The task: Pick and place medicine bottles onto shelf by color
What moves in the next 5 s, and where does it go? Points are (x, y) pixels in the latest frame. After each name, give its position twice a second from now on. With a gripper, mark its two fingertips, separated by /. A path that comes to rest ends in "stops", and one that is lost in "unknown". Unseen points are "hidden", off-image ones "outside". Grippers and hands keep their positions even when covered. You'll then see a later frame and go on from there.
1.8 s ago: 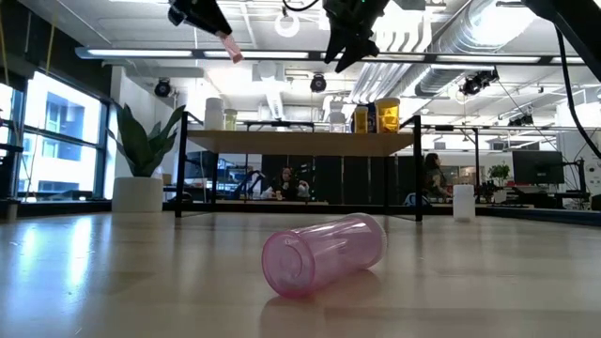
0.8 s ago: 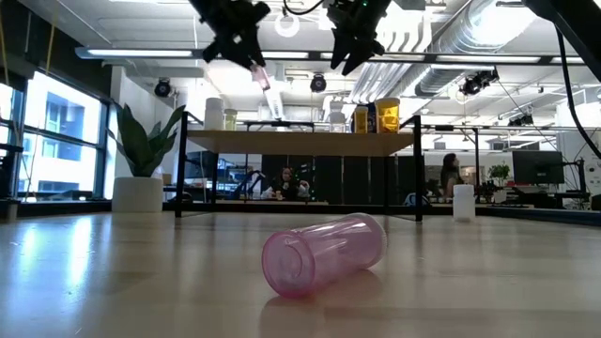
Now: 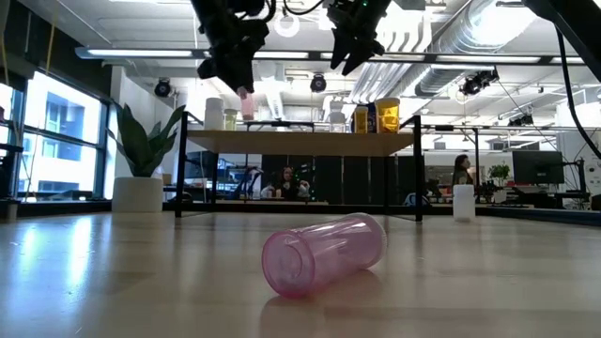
small pink pill bottle: (246, 103) (243, 117) stops
robot's left gripper: (244, 96)/(250, 92) (243, 112)/(249, 108) (245, 111)/(253, 107) (256, 88)/(265, 81) (245, 61)/(253, 52) (245, 77)/(253, 65) (247, 66)/(253, 53) (219, 59)/(222, 43) (207, 40)/(206, 20) stops
robot's right gripper: (332, 70)/(343, 76) (332, 70)/(343, 76) (333, 70)/(343, 76) (338, 73)/(347, 78) (357, 55)/(365, 61) (391, 59)/(400, 66) (434, 67)/(450, 73) (457, 104)/(479, 108) (454, 137)/(479, 145) (451, 162)/(478, 172) (451, 170)/(477, 178)

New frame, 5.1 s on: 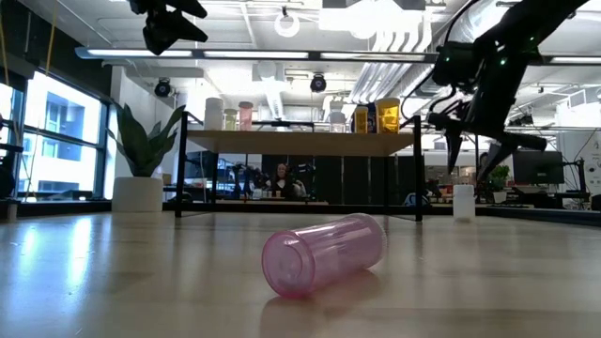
white pill bottle: (464, 203) (466, 202) (468, 202) (462, 172) (456, 141) (451, 111) (423, 97) (395, 84) (367, 70) (356, 62) (345, 54)
robot's left gripper: (207, 39)/(206, 20) (207, 40)/(206, 20) (207, 40)/(206, 20) (207, 40)/(206, 21) (207, 40)/(206, 21) (207, 41)/(205, 22) (207, 42)/(206, 24) (209, 47)/(209, 31) (208, 51)/(210, 35) (208, 54)/(210, 40) (207, 59)/(210, 47)
robot's right gripper: (450, 176)/(477, 183) (450, 190)/(478, 196) (460, 196)/(475, 198) (477, 178)/(494, 180) (469, 147)/(487, 148) (441, 104)/(457, 109) (390, 93)/(403, 102) (389, 99)/(402, 106) (364, 60)/(375, 72) (335, 31)/(342, 44) (340, 32)/(347, 42)

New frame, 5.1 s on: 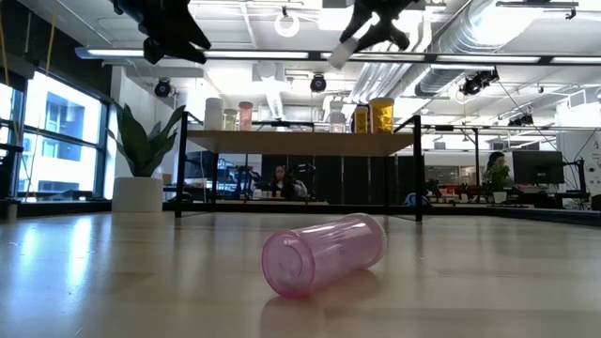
white pill bottle: (343, 53) (341, 78) (339, 102) (338, 117) stops
robot's left gripper: (206, 62)/(210, 50) (198, 72)/(203, 61) (198, 72)/(203, 61) (198, 72)/(203, 61) (194, 74)/(199, 64) (187, 79)/(192, 62) (154, 59)/(147, 31) (78, 47)/(42, 8) outside outside outside
robot's right gripper: (340, 44)/(348, 52) (340, 82)/(347, 88) (335, 105)/(341, 111) (336, 111)/(342, 116) (333, 111)/(342, 117) (323, 85)/(332, 92) (315, 42)/(326, 51) (312, 23)/(324, 36) (309, 20)/(322, 33) (313, 24)/(326, 37) (318, 28)/(332, 40)

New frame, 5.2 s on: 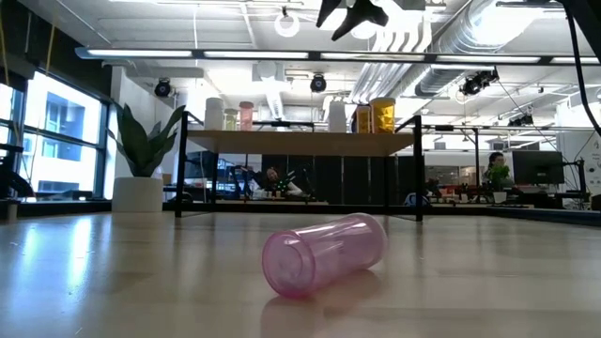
small amber pill bottle: hidden hidden hidden (37, 65) (186, 54) (218, 49) (235, 61) (258, 88) (265, 114) (263, 120) (259, 121)
robot's left gripper: outside outside outside (57, 79)/(23, 56) (200, 44)/(196, 34) (214, 41)/(219, 40) (232, 47)/(238, 45) (262, 85)/(267, 82) (267, 109)/(273, 106) (256, 100)/(261, 97) (257, 115)/(262, 113)
robot's right gripper: (318, 29)/(332, 41) (320, 30)/(334, 42) (325, 33)/(339, 44) (326, 33)/(340, 44) (326, 33)/(339, 44) (326, 33)/(339, 44) (331, 40)/(342, 49) (340, 52)/(350, 59) stops

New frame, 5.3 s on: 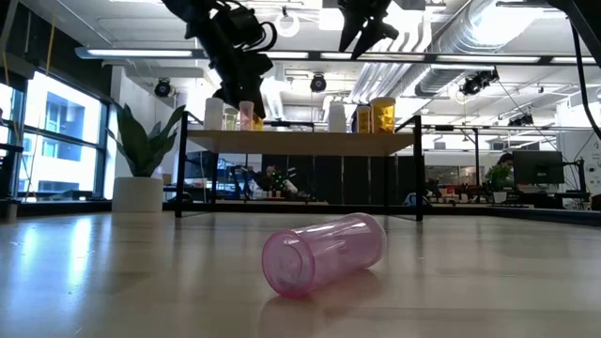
robot's left gripper: (257, 118)/(262, 116) (255, 121)/(260, 118) (255, 121)/(261, 117) (256, 115)/(264, 111) (247, 72)/(255, 64) (231, 63)/(238, 51) (227, 61)/(232, 43) (225, 45)/(225, 24) (218, 29)/(215, 3) (221, 34)/(220, 10) (220, 35)/(221, 11)
robot's right gripper: (341, 53)/(351, 60) (341, 53)/(351, 60) (341, 53)/(352, 60) (342, 51)/(353, 57) (358, 34)/(367, 40) (373, 25)/(381, 32) (367, 15)/(378, 25) outside/(375, 3) outside/(406, 3) outside/(494, 15) outside

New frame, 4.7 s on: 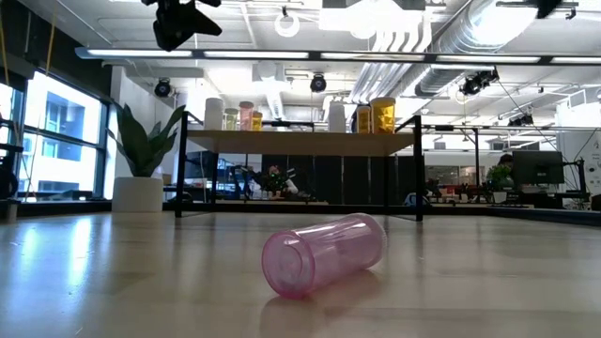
robot's left gripper: (221, 34)/(220, 10) (221, 41)/(226, 17) (221, 42)/(227, 19) (221, 43)/(228, 19) (221, 43)/(228, 19) (221, 43)/(228, 19) (221, 43)/(228, 19) (221, 42)/(227, 19) (217, 29)/(217, 1) outside outside
robot's right gripper: outside/(545, 21) outside outside outside outside outside outside outside (567, 13)/(561, 42) outside outside

